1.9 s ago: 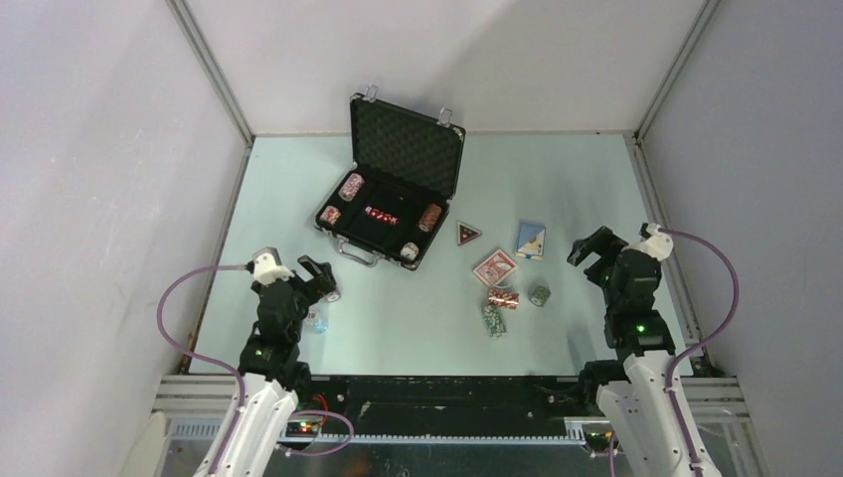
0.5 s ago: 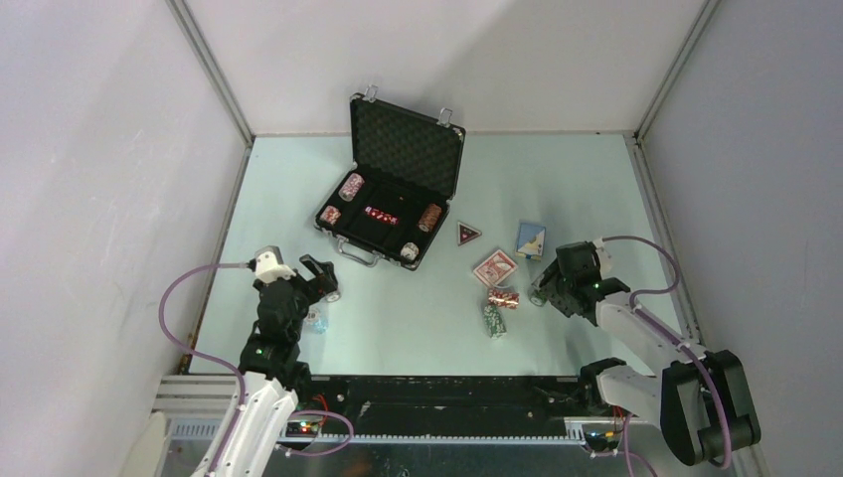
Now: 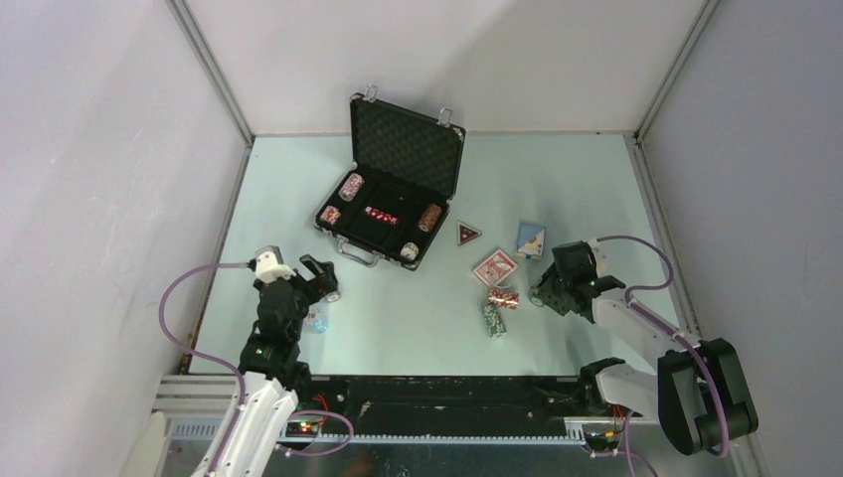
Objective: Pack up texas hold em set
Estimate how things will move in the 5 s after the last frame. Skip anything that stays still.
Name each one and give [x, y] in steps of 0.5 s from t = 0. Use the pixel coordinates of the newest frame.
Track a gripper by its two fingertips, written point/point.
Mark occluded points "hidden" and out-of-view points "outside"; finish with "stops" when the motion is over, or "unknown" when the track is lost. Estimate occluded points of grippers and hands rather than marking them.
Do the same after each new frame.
short green chip stack: [540, 295] [528, 266] [466, 235] [428, 228] [422, 232] [418, 236] [414, 240] stops
robot's right gripper: [533, 289]/[546, 300] [522, 261]/[535, 270] [463, 228]/[475, 236] [423, 222]/[435, 229] [416, 223]/[428, 230] [413, 228]/[426, 235] [409, 233]/[422, 241] [403, 234]/[421, 246] [413, 228]/[428, 235] [416, 220]/[416, 220] [414, 236]/[414, 236]

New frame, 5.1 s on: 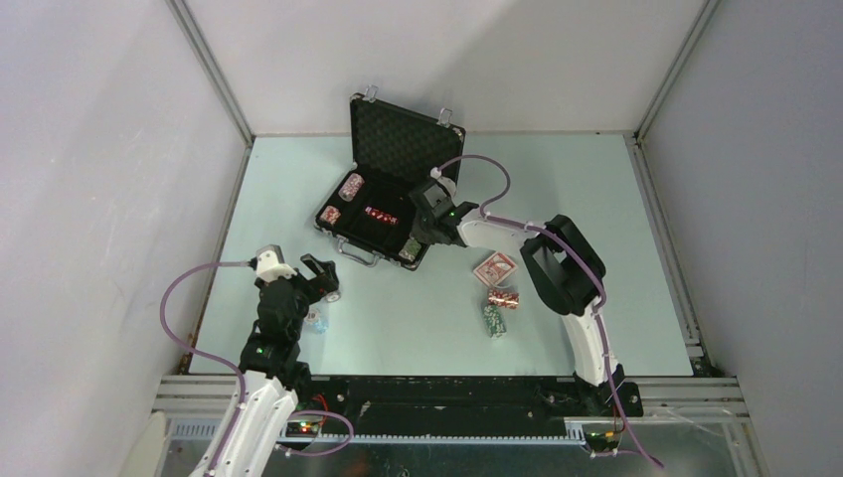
black poker case: [393, 183] [393, 183] [393, 183] [400, 184] [416, 186] [429, 188] stops
short green chip stack: [412, 246] [412, 247] [411, 247] [421, 248] [443, 249] [462, 249] stops
grey-purple chip stack: [329, 289] [329, 289] [329, 289] [329, 289] [329, 289] [329, 289] [329, 289] [329, 289] [343, 267] [359, 238] [382, 198]
robot's left gripper: [301, 276]/[331, 262] [301, 276]/[331, 262] [301, 276]/[331, 262] [301, 276]/[331, 262] [301, 277]/[331, 263] [302, 280]/[332, 266] [303, 280]/[333, 264] [314, 293]/[338, 283] [330, 288]/[342, 284] [353, 245]/[364, 242] [374, 194]/[385, 195]
robot's right gripper: [414, 237]/[414, 237] [417, 224]/[429, 228] [425, 225]/[441, 231] [429, 235]/[439, 240] [454, 234]/[456, 235] [477, 232]/[485, 235] [488, 216]/[506, 221] [494, 238]/[513, 241] [496, 248]/[513, 250] [492, 253]/[509, 253] [502, 245]/[519, 243]

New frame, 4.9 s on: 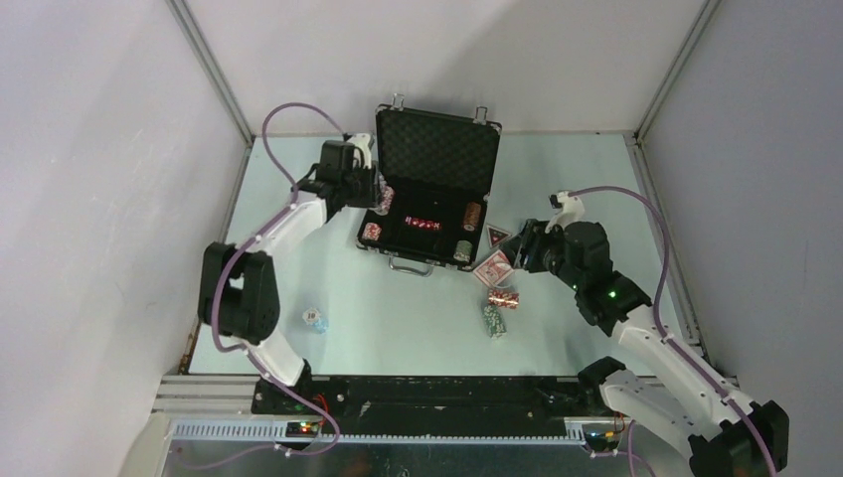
grey-purple chip stack: [379, 198] [396, 198] stops
long green chip stack: [494, 320] [494, 320] [494, 320] [494, 320] [494, 320] [487, 316] [463, 284] [451, 225] [450, 208] [454, 213] [454, 213]
robot's left gripper: [372, 196]/[383, 197] [389, 194]/[399, 197] [390, 195]/[400, 198] [376, 187]/[406, 193] [357, 220]/[390, 220] [335, 254]/[369, 251] [316, 263]/[350, 257] [316, 267]/[349, 261] stops
robot's right gripper: [501, 244]/[518, 243] [506, 253]/[523, 252] [507, 261]/[526, 261] [485, 293]/[514, 287] [483, 316]/[507, 311] [480, 327]/[495, 323] [451, 281]/[466, 279] [446, 221]/[461, 224] [446, 202]/[460, 206] [440, 197]/[467, 206] [445, 216]/[471, 214]

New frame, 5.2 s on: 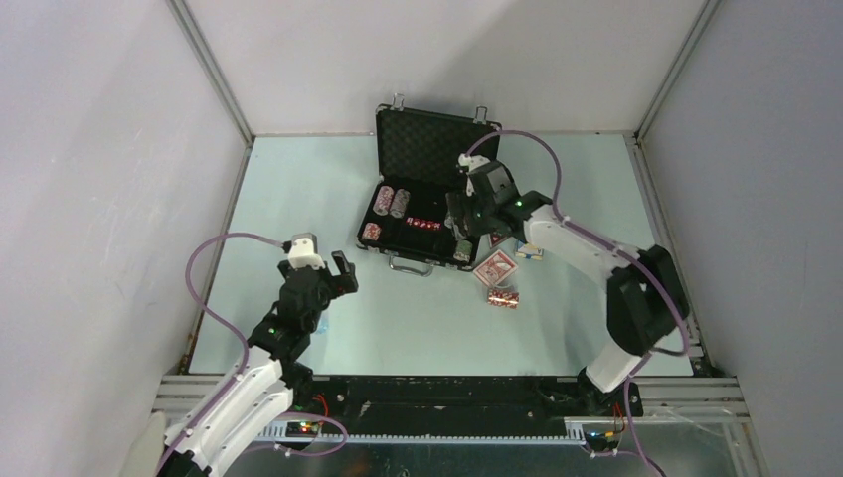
red and white chip stack: [503, 298] [503, 298] [503, 300] [502, 303] [482, 307] [472, 274] [452, 238] [438, 234] [426, 233] stops
robot's right gripper: [455, 231]/[480, 223] [473, 290]/[501, 273] [476, 301]/[504, 284] [487, 310]/[507, 296] [474, 310]/[488, 301] [461, 277]/[476, 274] [442, 226]/[456, 229] [438, 223]/[454, 228] [430, 217]/[454, 223] [413, 216]/[439, 228] [417, 223]/[436, 237]

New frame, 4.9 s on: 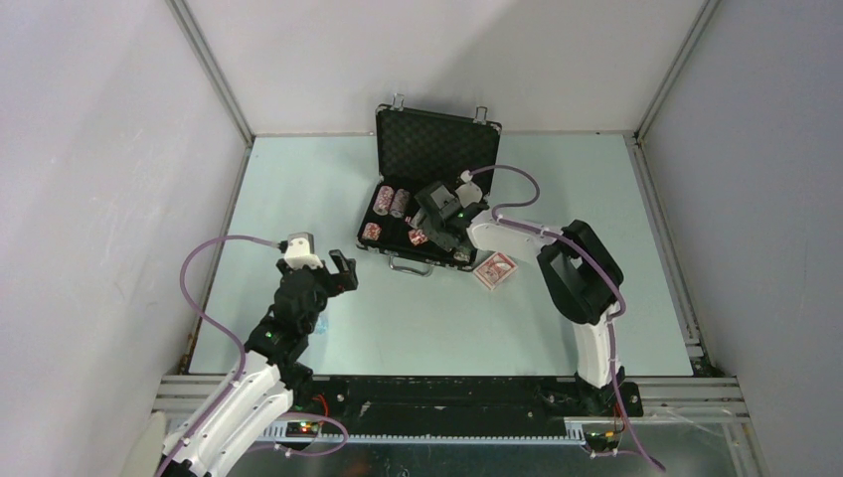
red and white chip stack: [423, 235] [423, 235] [431, 233] [439, 230] [445, 238] stops
blue card deck: hidden hidden [531, 240] [531, 240] [531, 240] [531, 240] [531, 240] [531, 240] [530, 241] [528, 241] [490, 203]
robot's right gripper: [417, 223]/[436, 237] [423, 223]/[437, 236] [432, 224]/[443, 233] [442, 220]/[453, 227] [446, 229]/[458, 234] [434, 228]/[466, 233] [492, 235]/[528, 243] [510, 235]/[545, 240] [518, 233]/[547, 237] [520, 237]/[544, 240] [478, 192]/[501, 201]

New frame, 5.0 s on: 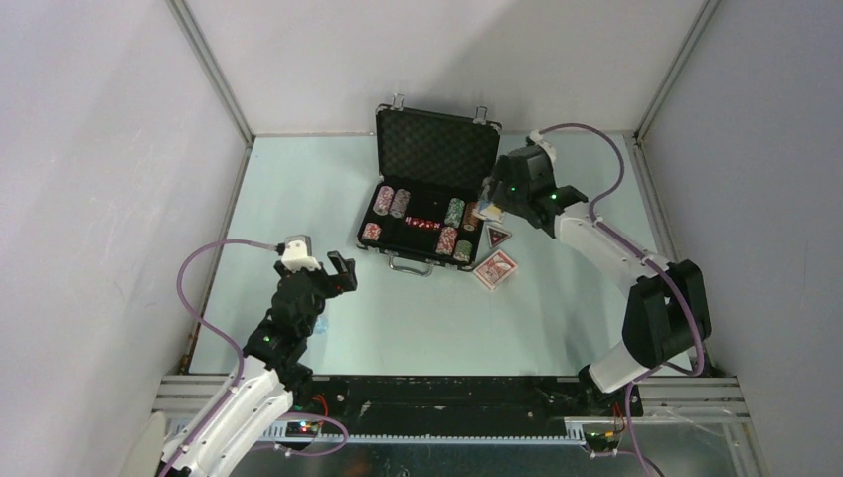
blue card deck: [491, 203] [450, 195] [432, 203] [428, 205] stops
robot's left gripper: [317, 265]/[352, 260] [317, 265]/[352, 259] [317, 265]/[352, 260] [318, 267]/[353, 261] [318, 267]/[353, 261] [318, 267]/[353, 261] [318, 267]/[353, 261] [318, 267]/[353, 262] [318, 267]/[353, 262] [305, 272]/[339, 257] [292, 317]/[321, 291]
robot's right gripper: [482, 192]/[506, 202] [436, 192]/[454, 177] [426, 204]/[431, 181] [425, 206]/[428, 183] [422, 209]/[426, 176] [422, 189]/[424, 179] [428, 178]/[428, 178] [427, 191]/[427, 191] [432, 192]/[435, 188] [457, 213]/[490, 196] [470, 237]/[504, 224]

